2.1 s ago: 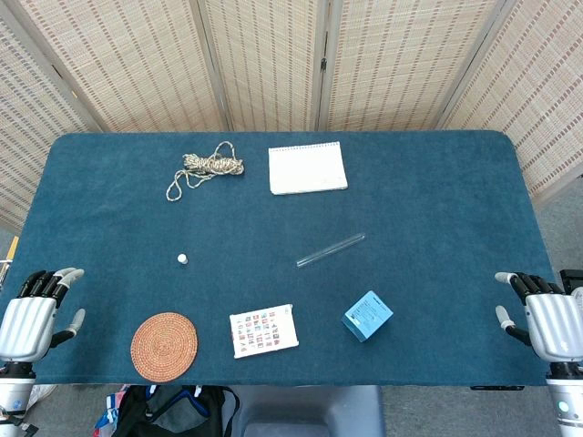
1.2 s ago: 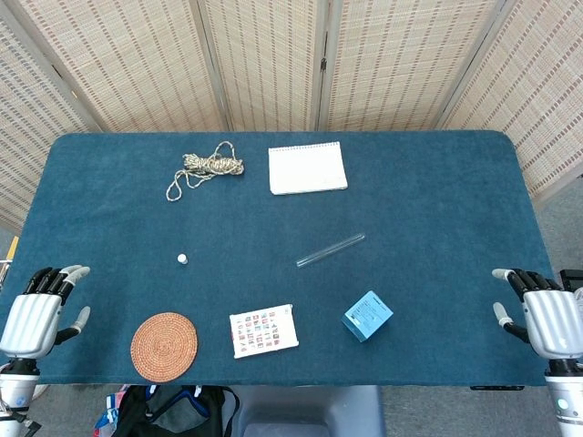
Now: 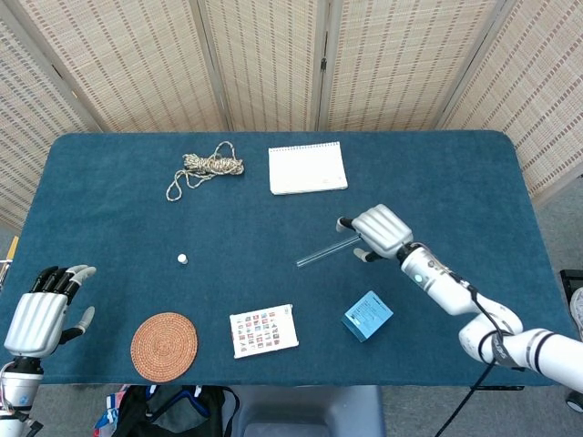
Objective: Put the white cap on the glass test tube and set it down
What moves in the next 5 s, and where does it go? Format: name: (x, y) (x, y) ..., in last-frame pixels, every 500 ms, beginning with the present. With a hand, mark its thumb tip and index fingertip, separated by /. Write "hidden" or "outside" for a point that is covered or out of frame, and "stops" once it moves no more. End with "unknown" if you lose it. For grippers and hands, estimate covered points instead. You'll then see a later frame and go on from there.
glass test tube: (331, 250) (331, 250) (331, 250) (331, 250) (332, 250) (332, 250) (336, 244) (351, 222) (395, 214) (416, 226) (410, 234)
left hand: (93, 308)/(96, 269) (91, 310)/(94, 270) (88, 310)/(90, 271) (87, 311)/(89, 271) (87, 312)/(89, 272) (88, 312)/(89, 272) (95, 304)/(97, 266) (127, 269)/(136, 239) (181, 255)/(193, 233) (195, 262)/(207, 245) (190, 264)/(199, 251)
right hand: (355, 250)/(339, 229) (332, 257)/(320, 243) (326, 260)/(315, 249) (326, 260)/(317, 249) (326, 260)/(318, 250) (326, 258)/(321, 250) (329, 253)/(324, 245) (340, 232)/(334, 225) (384, 222)/(379, 211) (406, 234)/(401, 223) (400, 241)/(395, 230)

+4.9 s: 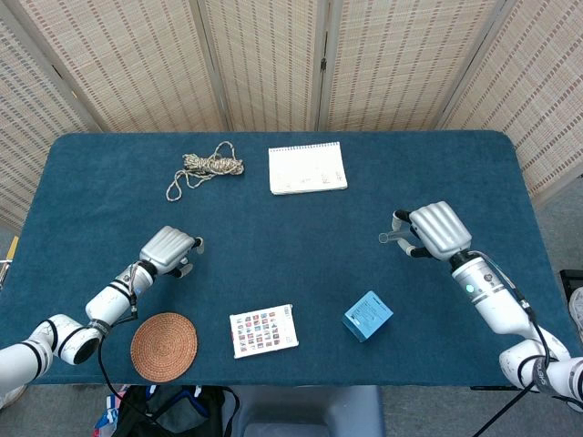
white cap: (182, 259) (182, 259) (182, 259) (182, 259) (182, 259) (182, 256) (187, 243) (201, 226) (221, 219) (237, 218) (247, 218)
glass test tube: (410, 233) (410, 236) (410, 237) (411, 237) (412, 237) (412, 237) (400, 237) (361, 234) (313, 234) (289, 233) (282, 232)
left hand: (191, 265)/(200, 251) (186, 261)/(192, 252) (183, 262)/(187, 253) (184, 261)/(188, 253) (183, 262)/(186, 253) (183, 260)/(186, 251) (187, 247)/(190, 238) (200, 231)/(203, 221) (220, 225)/(223, 213) (236, 223)/(240, 212) (246, 225)/(251, 214)
right hand: (400, 240)/(395, 229) (400, 243)/(395, 232) (400, 244)/(396, 233) (401, 244)/(397, 233) (402, 244)/(398, 233) (402, 245)/(399, 234) (389, 244)/(384, 233) (349, 240)/(344, 229) (303, 242)/(298, 229) (278, 242)/(273, 229) (272, 240)/(267, 227)

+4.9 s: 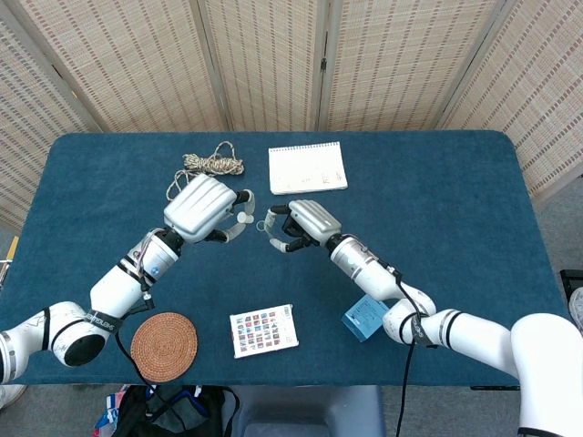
white cap: (245, 218) (254, 222) (256, 224) (256, 225) (257, 229) (258, 230) (267, 229) (287, 239) (280, 252) (271, 259) (267, 260)
glass test tube: (282, 232) (281, 231) (281, 231) (281, 232) (280, 234) (280, 236) (291, 234) (316, 239) (313, 248) (306, 247) (305, 249)
left hand: (244, 224)/(249, 213) (253, 228)/(258, 218) (255, 230)/(261, 219) (255, 231)/(261, 220) (257, 235)/(264, 223) (258, 237)/(264, 225) (248, 235)/(274, 192) (213, 230)/(234, 181) (200, 235)/(219, 186) (197, 237)/(218, 190) (195, 233)/(216, 186)
right hand: (272, 240)/(268, 227) (271, 239)/(266, 226) (271, 240)/(267, 226) (272, 240)/(268, 227) (272, 241)/(268, 227) (272, 242)/(269, 227) (284, 242)/(279, 230) (312, 246)/(307, 237) (308, 254)/(303, 246) (300, 255)/(296, 247) (297, 259)/(292, 246)

